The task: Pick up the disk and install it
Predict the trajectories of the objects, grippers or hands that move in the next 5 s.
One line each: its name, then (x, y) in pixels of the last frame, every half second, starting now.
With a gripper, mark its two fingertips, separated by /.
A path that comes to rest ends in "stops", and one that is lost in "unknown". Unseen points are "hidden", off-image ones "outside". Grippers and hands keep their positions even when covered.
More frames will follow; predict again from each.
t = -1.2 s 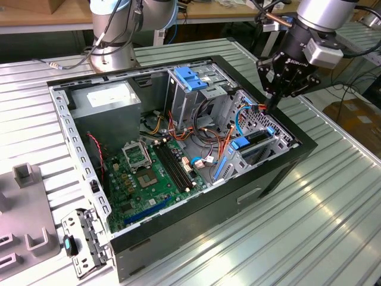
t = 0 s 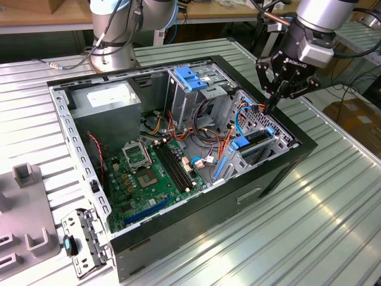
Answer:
gripper: (268, 105)/(271, 106) (266, 106)/(269, 107) (265, 106)/(268, 107) (265, 106)/(268, 108) (265, 107)/(268, 108) (265, 107)/(267, 108) (264, 107)/(267, 108) (264, 107)/(267, 108) (264, 107)/(267, 109) (262, 108)/(265, 109) (261, 108)/(264, 110)

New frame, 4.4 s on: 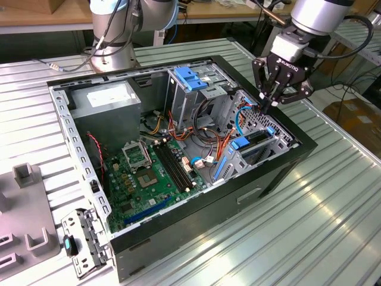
black SATA power cable connector: (263, 112) (262, 112) (261, 113) (261, 115) (261, 118) (261, 121) (260, 122) (258, 123) (259, 125) (261, 128) (262, 129)
gripper: (263, 107)/(266, 109) (261, 108)/(264, 110) (261, 109)/(263, 111) (259, 111)/(261, 112) (258, 112)/(261, 114) (263, 117)/(265, 119) (261, 117)/(263, 119) (260, 118)/(262, 120) (261, 121)/(263, 123) (263, 124)/(265, 126) (263, 125)/(265, 127)

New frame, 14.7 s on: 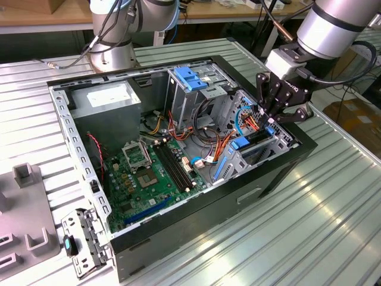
gripper: (264, 124)/(264, 124) (264, 124)/(264, 124) (264, 124)/(264, 124) (262, 124)/(262, 125) (262, 125)/(262, 125) (262, 124)/(262, 124) (264, 120)/(264, 121) (263, 120)/(263, 120) (266, 115)/(266, 115) (270, 108)/(271, 108) (270, 108)/(271, 108)

